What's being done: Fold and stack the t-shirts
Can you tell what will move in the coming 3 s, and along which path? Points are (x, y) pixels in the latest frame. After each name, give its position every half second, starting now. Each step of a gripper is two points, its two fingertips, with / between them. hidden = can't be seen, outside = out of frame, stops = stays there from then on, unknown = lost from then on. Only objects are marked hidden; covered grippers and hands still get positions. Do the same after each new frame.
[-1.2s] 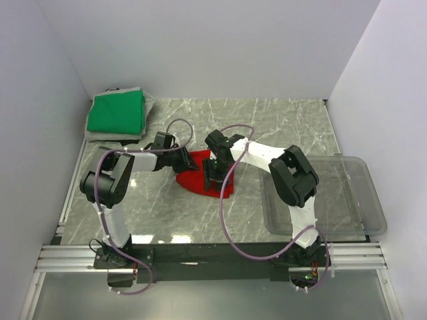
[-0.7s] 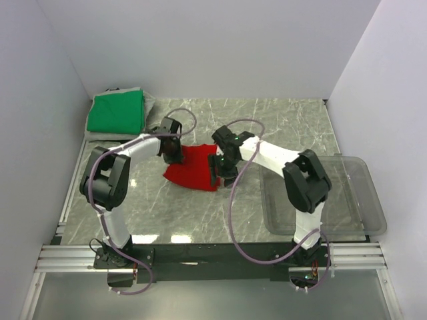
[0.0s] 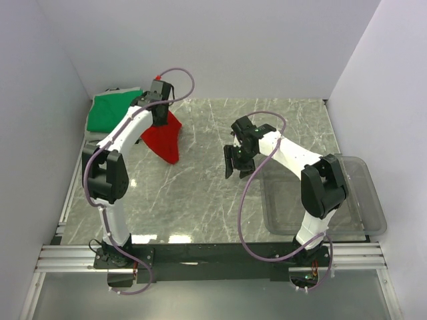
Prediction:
red t-shirt: (162, 135) (156, 107) (134, 105) (127, 108) (122, 111) stops
robot's left gripper: (157, 123)/(157, 123) (151, 96)/(151, 96) (128, 95)/(128, 95) (114, 102)/(114, 102) (91, 107)/(107, 105) (64, 105)/(86, 95) (116, 126)/(140, 118)
robot's right gripper: (227, 177)/(240, 177) (230, 179)/(243, 179) (231, 181)/(244, 181) (231, 182)/(243, 182) (232, 184)/(245, 184) (231, 174)/(244, 175) (235, 167)/(248, 168)

